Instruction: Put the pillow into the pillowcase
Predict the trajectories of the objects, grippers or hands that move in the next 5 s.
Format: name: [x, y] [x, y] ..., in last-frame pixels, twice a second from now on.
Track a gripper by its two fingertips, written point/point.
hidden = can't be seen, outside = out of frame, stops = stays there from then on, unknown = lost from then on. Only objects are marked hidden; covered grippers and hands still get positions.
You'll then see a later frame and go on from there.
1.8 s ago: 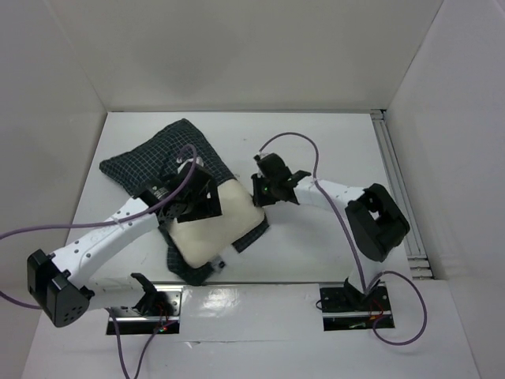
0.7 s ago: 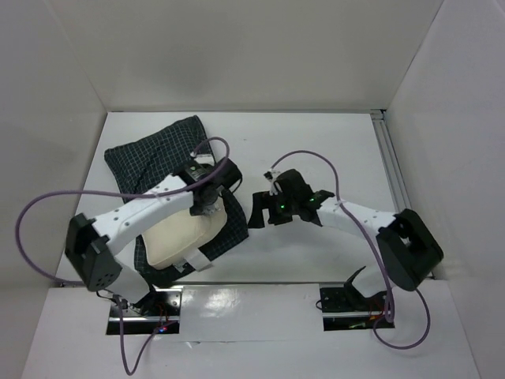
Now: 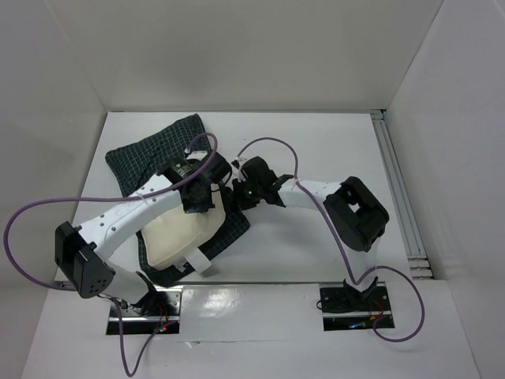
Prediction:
cream pillow: [172, 193] [215, 165] [229, 163] [248, 167] [258, 170] [262, 170] [275, 171] [278, 174] [278, 173] [247, 169] [221, 175]
dark checked pillowcase: [176, 195] [225, 170] [236, 171] [252, 175] [261, 177] [266, 178] [280, 183] [282, 185] [282, 185] [254, 183] [223, 187]
robot's left gripper: [199, 209]/[199, 209] [216, 167]/[216, 167] [236, 188]/[236, 188] [261, 185]/[261, 185] [229, 176]/[252, 171] [154, 197]/[178, 185] [182, 219]/[204, 212] [224, 224]/[244, 225] [237, 222]/[243, 222] [243, 212]/[243, 212] [250, 225]/[250, 225]
robot's right gripper: [231, 208]/[231, 208] [250, 188]/[250, 188] [270, 215]/[270, 215] [295, 210]/[298, 210] [291, 195]/[314, 195] [215, 201]/[238, 194] [269, 201]/[269, 201] [277, 201]/[277, 201] [279, 196]/[279, 196] [265, 172]/[265, 172] [254, 159]/[254, 159]

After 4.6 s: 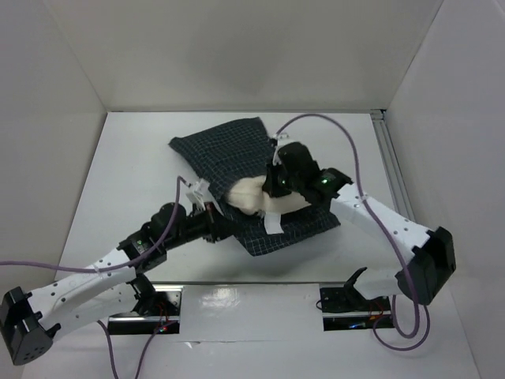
cream pillow: [243, 169] [219, 177] [206, 191] [199, 199] [197, 198] [198, 188] [196, 180] [189, 176] [184, 175] [186, 174] [204, 166]
dark checked pillowcase: [250, 183] [220, 188] [201, 196] [191, 201] [191, 201] [193, 195] [190, 188] [184, 185] [180, 183] [187, 181] [210, 174]
robot's left gripper: [243, 227]/[243, 227] [253, 220]/[253, 220] [243, 241]/[261, 240] [248, 197]/[276, 200] [242, 205]/[265, 212] [245, 197]/[245, 197] [226, 168]/[226, 168] [219, 164]/[219, 164] [215, 158]/[215, 158] [210, 162]/[210, 162] [218, 168]/[218, 168]
robot's right gripper: [264, 187]/[264, 187] [250, 149]/[250, 149] [247, 204]/[264, 200] [296, 190]/[318, 193] [303, 205]/[324, 211] [296, 207]/[317, 213] [261, 201]/[275, 203] [233, 186]/[245, 189] [216, 167]/[223, 170] [246, 173]/[246, 173] [261, 176]/[261, 176]

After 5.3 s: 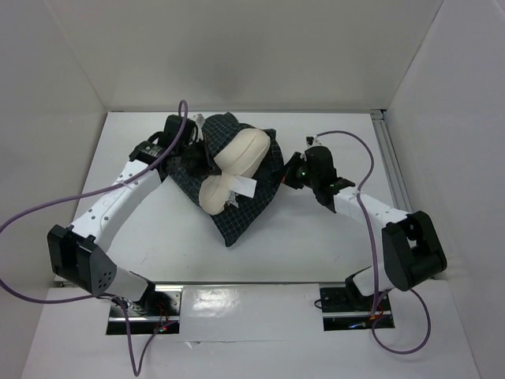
cream pillow: [217, 160] [230, 161] [223, 174] [207, 187] [204, 183] [201, 179] [202, 174] [204, 170] [200, 168] stops
dark checked pillowcase: [225, 170] [235, 168] [223, 177] [203, 188] [201, 184] [198, 181] [199, 178] [202, 177] stops
robot's left gripper: [218, 171]/[218, 171] [222, 171]/[222, 171] [240, 194]/[240, 194] [237, 196]/[237, 196] [236, 181]/[262, 186] [258, 180]/[258, 180] [242, 166]/[242, 166] [230, 150]/[230, 150] [228, 150]/[228, 150] [226, 151]/[226, 151] [225, 155]/[225, 155]
robot's right gripper: [274, 175]/[274, 175] [274, 179]/[274, 179] [257, 165]/[257, 165] [259, 183]/[259, 183] [261, 189]/[261, 189] [270, 186]/[270, 186] [272, 177]/[279, 180] [256, 188]/[268, 192] [236, 177]/[247, 181] [257, 177]/[257, 177] [265, 169]/[265, 169]

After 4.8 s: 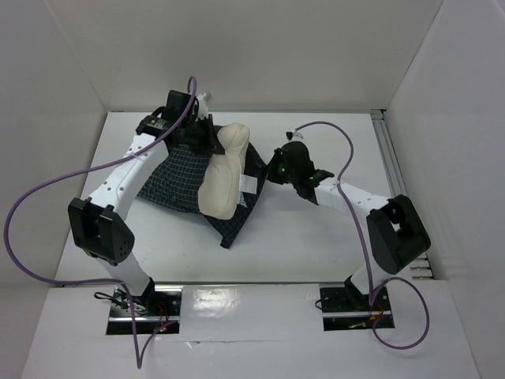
cream pillow: [196, 167] [203, 171] [209, 175] [213, 176] [216, 181] [208, 186] [201, 186] [198, 184] [201, 181] [202, 172] [202, 172]
dark checked pillowcase: [200, 173] [206, 175] [212, 178] [216, 178] [219, 183] [211, 186] [204, 186] [201, 184] [203, 181] [208, 173] [208, 173]
robot's left gripper: [222, 151]/[222, 151] [243, 171]/[243, 171] [250, 175]/[250, 175] [253, 182]/[253, 182] [257, 181]/[257, 181] [262, 184]/[262, 184] [230, 193]/[253, 192] [232, 223]/[257, 230] [244, 215]/[244, 215] [243, 198]/[243, 198] [244, 198]/[244, 198]
robot's right gripper: [263, 172]/[263, 172] [272, 167]/[272, 167] [274, 155]/[274, 155] [276, 149]/[276, 149] [281, 163]/[281, 163] [269, 184]/[269, 184] [271, 182]/[271, 182] [270, 180]/[270, 180] [270, 177]/[270, 177] [273, 178]/[282, 181] [292, 191]/[296, 194]

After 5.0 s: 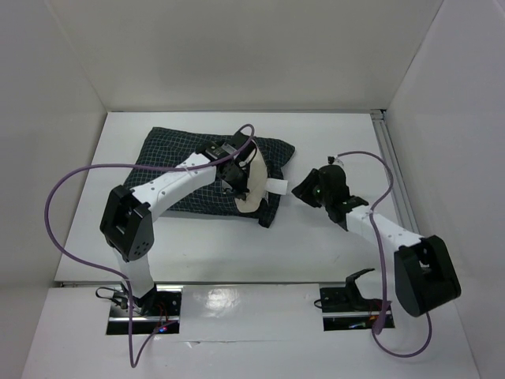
robot's left gripper: [244, 198]/[244, 198] [244, 197]/[244, 197] [244, 194]/[244, 194] [244, 193]/[244, 193] [244, 194]/[244, 194] [244, 194]/[244, 194] [245, 192]/[245, 192] [245, 191]/[245, 191] [246, 189]/[246, 189] [247, 191]/[247, 191] [249, 190]/[254, 189]
robot's right gripper: [293, 191]/[298, 194] [267, 190]/[274, 193] [263, 185]/[268, 187] [265, 184]/[274, 188] [259, 189]/[268, 193] [258, 194]/[269, 199] [259, 195]/[268, 199] [260, 186]/[269, 190] [271, 181]/[271, 181] [269, 187]/[269, 187] [266, 190]/[266, 190]

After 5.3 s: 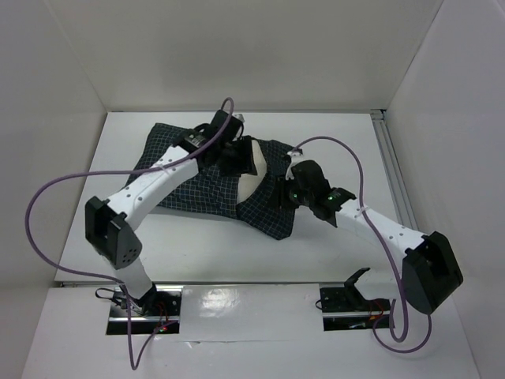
cream pillow: [204, 173] [204, 173] [205, 173] [206, 172] [206, 172] [204, 171] [217, 172] [228, 174] stops
dark checked pillowcase: [214, 177] [214, 177] [213, 175] [212, 174] [211, 174] [210, 173] [225, 173] [235, 174] stops
robot's left gripper: [241, 175]/[256, 173] [227, 182]/[233, 181] [225, 186]/[229, 185] [228, 188]/[231, 187] [176, 163]/[191, 155] [154, 195]/[171, 183] [137, 206]/[153, 192] [144, 224]/[161, 207] [160, 211]/[163, 208] [161, 207]/[161, 207] [159, 205]/[159, 205]
robot's right gripper: [268, 201]/[274, 200] [259, 176]/[274, 177] [269, 170]/[269, 170] [245, 158]/[250, 158] [269, 169]/[288, 171] [255, 206]/[275, 205] [289, 193]/[289, 193] [292, 190]/[316, 194] [310, 198]/[332, 207] [306, 209]/[326, 219] [313, 211]/[313, 211]

